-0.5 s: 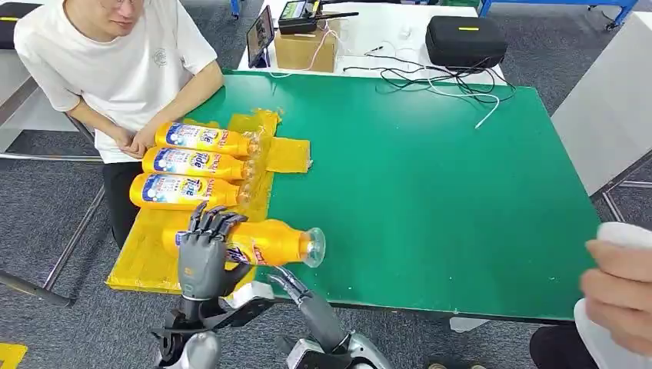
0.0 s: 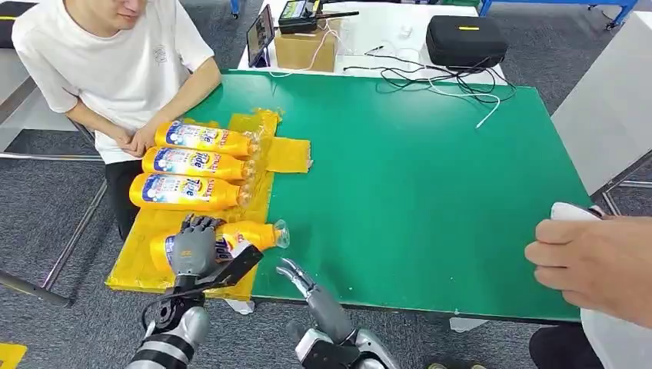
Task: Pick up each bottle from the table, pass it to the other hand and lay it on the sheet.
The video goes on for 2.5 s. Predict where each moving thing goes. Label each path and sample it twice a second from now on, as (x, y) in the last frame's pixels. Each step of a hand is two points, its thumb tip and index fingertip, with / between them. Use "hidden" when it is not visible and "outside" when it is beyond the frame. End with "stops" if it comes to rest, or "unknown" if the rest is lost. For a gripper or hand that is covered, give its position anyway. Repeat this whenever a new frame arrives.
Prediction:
orange Tide bottle: (216, 245) (221, 229) (225, 228) stops
left robot hand: (238, 252)/(224, 221) (243, 232)/(229, 200) (252, 243)/(246, 208) (255, 220)/(204, 160) (267, 247)/(213, 184) (274, 263)/(217, 218)
right robot hand: (291, 327)/(282, 259) (297, 322)/(286, 255) (304, 320)/(293, 255) (309, 321)/(302, 252) (330, 292)/(374, 208) (382, 268)/(409, 208)
seated person's left hand (as seen in the image): (138, 141)/(141, 154) (140, 145)/(144, 158) (142, 148)/(146, 161) (141, 148)/(145, 161) (147, 76)/(157, 91) (234, 48)/(239, 42)
seated person's right hand (as seen in the image): (127, 146)/(126, 152) (130, 149)/(129, 155) (133, 151)/(133, 158) (132, 151)/(132, 158) (149, 146)/(148, 158) outside
foreground human hand: (555, 224)/(536, 230) (570, 217)/(551, 222) outside outside outside outside

